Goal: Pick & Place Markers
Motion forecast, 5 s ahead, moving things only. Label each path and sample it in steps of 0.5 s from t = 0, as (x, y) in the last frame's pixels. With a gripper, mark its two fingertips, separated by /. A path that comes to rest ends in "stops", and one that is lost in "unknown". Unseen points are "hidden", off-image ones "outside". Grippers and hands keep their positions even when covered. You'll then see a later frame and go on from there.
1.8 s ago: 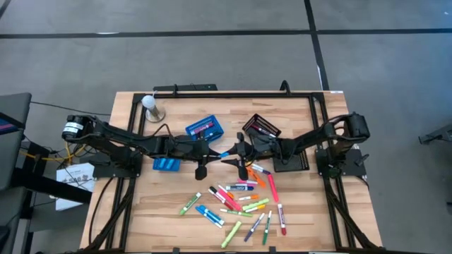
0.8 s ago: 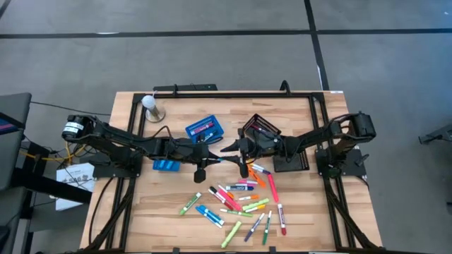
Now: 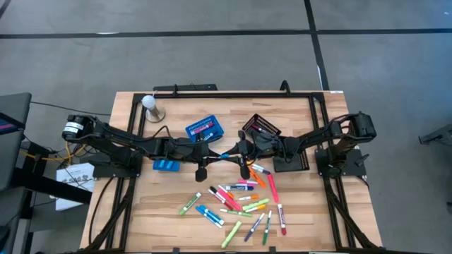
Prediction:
thin blue marker: (218, 157) (233, 155) (260, 156) (286, 162) (292, 167) hidden hidden (294, 163) (294, 163) stops
robot's left gripper: (221, 156)/(221, 158) (221, 154)/(221, 158) (221, 153)/(221, 157) (221, 153)/(221, 157) (221, 155)/(221, 159) (221, 156)/(221, 160) (221, 156)/(222, 160) (221, 156)/(222, 160) (221, 156)/(221, 160) (221, 156)/(221, 160) (219, 173)/(218, 177)
robot's right gripper: (222, 159)/(222, 156) (226, 159)/(226, 158) (267, 154)/(268, 152) (287, 162)/(288, 160) (287, 165)/(289, 161) (268, 168)/(270, 161) (261, 172)/(262, 166) (260, 170)/(261, 169) (263, 163)/(263, 162) (290, 159)/(292, 155) (267, 162)/(268, 158)

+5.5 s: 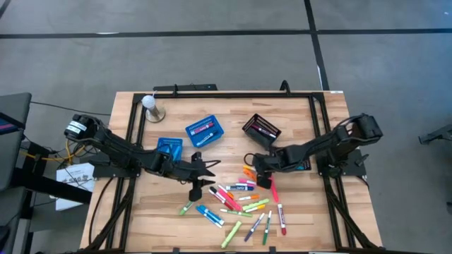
thin yellow marker: (253, 168) (253, 168) (254, 168) (275, 155) hidden hidden hidden hidden hidden hidden (293, 164)
pink highlighter: (273, 188) (273, 188) (273, 188) (273, 188) (273, 188) (273, 188) (272, 188) (272, 187) (268, 185) (246, 169) (229, 164)
robot's left gripper: (215, 176)/(215, 182) (215, 172)/(215, 179) (215, 172)/(215, 179) (215, 173)/(215, 179) (215, 173)/(215, 179) (215, 173)/(215, 179) (215, 168)/(216, 174) (216, 164)/(217, 169) (216, 164)/(217, 169) (217, 163)/(218, 169) (222, 160)/(223, 167)
robot's right gripper: (257, 170)/(258, 166) (257, 170)/(258, 166) (258, 170)/(258, 168) (277, 157)/(277, 157) (295, 161)/(296, 159) (283, 165)/(286, 160) (277, 184)/(281, 181) (270, 190)/(274, 187) (273, 189)/(274, 187) (241, 168)/(242, 165) (228, 168)/(228, 165)

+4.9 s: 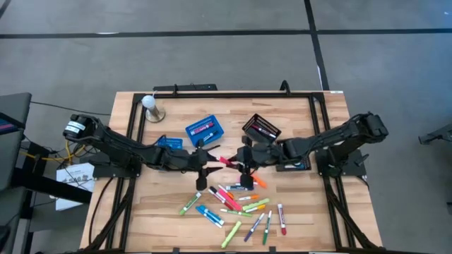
pink highlighter: (230, 164) (226, 164) (223, 160) (219, 159) (208, 155) (185, 158) (166, 159) stops
robot's left gripper: (222, 161)/(223, 167) (224, 159)/(224, 166) (225, 156)/(225, 163) (226, 155)/(226, 158) (213, 152)/(214, 155) (173, 140)/(175, 142) (170, 146)/(173, 147) (170, 143)/(175, 147) (194, 141)/(197, 145) (197, 146)/(199, 151) (195, 148)/(197, 153)
robot's right gripper: (227, 166)/(227, 163) (224, 167)/(224, 164) (222, 165)/(222, 161) (220, 162)/(221, 157) (224, 166)/(224, 157) (224, 166)/(225, 157) (224, 166)/(225, 158) (224, 166)/(225, 158) (230, 184)/(230, 177) (246, 187)/(246, 179) (255, 181)/(256, 174)

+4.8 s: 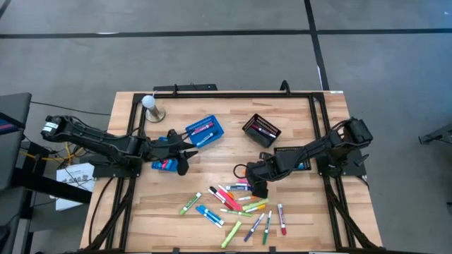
orange highlighter: hidden hidden (227, 165) (211, 163) (208, 156) (208, 153) (208, 152) (207, 151) (189, 151) (181, 155) (172, 159)
robot's left gripper: (196, 146)/(198, 152) (195, 148)/(197, 153) (203, 148)/(203, 154) (204, 152)/(204, 158) (204, 154)/(204, 160) (206, 147)/(206, 154) (215, 147)/(215, 153) (215, 149)/(215, 152) (195, 145)/(197, 147) (177, 145)/(180, 147) (175, 149)/(179, 153)
robot's right gripper: (255, 181)/(256, 174) (254, 177)/(255, 174) (217, 161)/(217, 158) (207, 163)/(207, 160) (209, 158)/(208, 155) (208, 156)/(208, 153) (209, 156)/(208, 152) (210, 158)/(210, 152) (217, 157)/(218, 147) (217, 157)/(218, 148) (218, 163)/(217, 154)

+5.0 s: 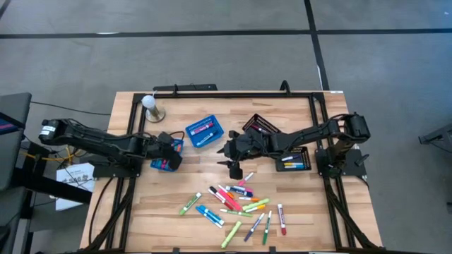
thick green marker: (190, 203) (190, 203) (190, 203) (190, 201) (194, 191) (206, 147) (208, 130) stops
robot's left gripper: (175, 149)/(179, 153) (184, 151)/(187, 156) (195, 153)/(196, 159) (195, 153)/(197, 158) (195, 153)/(197, 158) (195, 153)/(197, 158) (196, 153)/(197, 158) (200, 165)/(200, 170) (211, 195)/(209, 201) (207, 208)/(205, 213) (206, 205)/(204, 211)
robot's right gripper: (218, 163)/(217, 154) (215, 176)/(213, 167) (200, 196)/(197, 189) (198, 204)/(195, 198) (200, 191)/(199, 188) (214, 140)/(214, 137) (217, 130)/(218, 126) (222, 138)/(222, 128) (247, 157)/(247, 149) (245, 172)/(245, 164) (244, 172)/(244, 165)

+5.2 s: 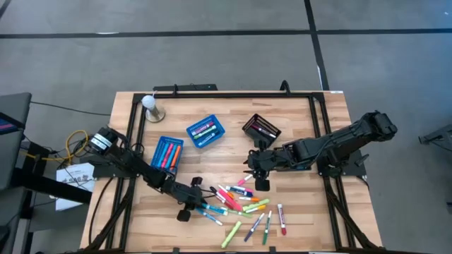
thick light blue marker: (215, 209) (208, 192) (208, 172) (208, 152) (208, 136) stops
thin blue marker: (208, 216) (210, 213) (213, 210) (215, 206) (217, 203) stops
thin light green marker: (236, 212) (237, 212) (237, 212) (237, 212) (237, 212) (237, 212) (238, 211) (241, 206) stops
robot's left gripper: (206, 204)/(205, 208) (200, 190)/(199, 193) (192, 142)/(193, 145) (194, 131)/(197, 134) (210, 148)/(211, 153) (210, 185)/(208, 191) (208, 193)/(207, 198) (208, 195)/(207, 199) (208, 197)/(208, 198) stops

